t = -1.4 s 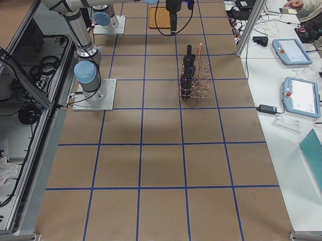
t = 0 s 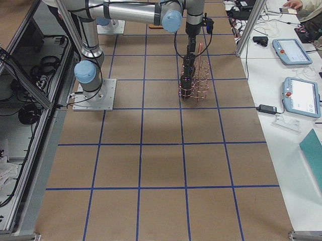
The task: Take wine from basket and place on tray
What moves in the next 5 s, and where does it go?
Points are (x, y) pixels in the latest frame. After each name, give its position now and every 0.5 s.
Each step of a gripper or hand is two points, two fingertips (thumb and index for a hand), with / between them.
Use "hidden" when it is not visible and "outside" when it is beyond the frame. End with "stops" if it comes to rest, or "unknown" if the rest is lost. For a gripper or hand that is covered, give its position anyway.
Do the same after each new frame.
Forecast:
dark wine bottle: (187, 83) (187, 83) (187, 83) (186, 79) (180, 63) (175, 47) (169, 34) (164, 28) (164, 32) (164, 34) (163, 35)
right gripper: (191, 57)/(191, 54) (191, 61)/(191, 58) (190, 64)/(190, 62) (189, 64)/(189, 61) (183, 46)/(183, 44) (177, 28)/(177, 26) (170, 15)/(170, 13) (165, 11)/(165, 9) (165, 17)/(165, 15) (169, 21)/(169, 19) (175, 24)/(175, 22)

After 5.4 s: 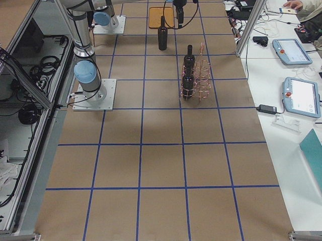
right gripper: (180, 28)/(180, 25) (180, 31)/(180, 28) (179, 34)/(179, 32) (179, 36)/(179, 33) (178, 36)/(178, 33) stops
human hand: (289, 7)/(283, 6) (290, 7)/(284, 6) (290, 7)/(284, 6) (293, 9)/(288, 8) (298, 13)/(295, 11) stops

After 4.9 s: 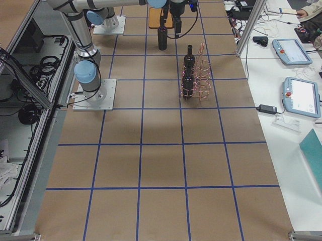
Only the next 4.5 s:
dark wine bottle: (163, 36) (164, 33) (165, 30) (164, 22) (160, 6) (161, 5) (162, 7) (161, 8) stops
left gripper: (164, 22)/(164, 20) (164, 19)/(164, 17) (165, 16)/(165, 14) (166, 14)/(166, 12) outside outside outside outside outside outside

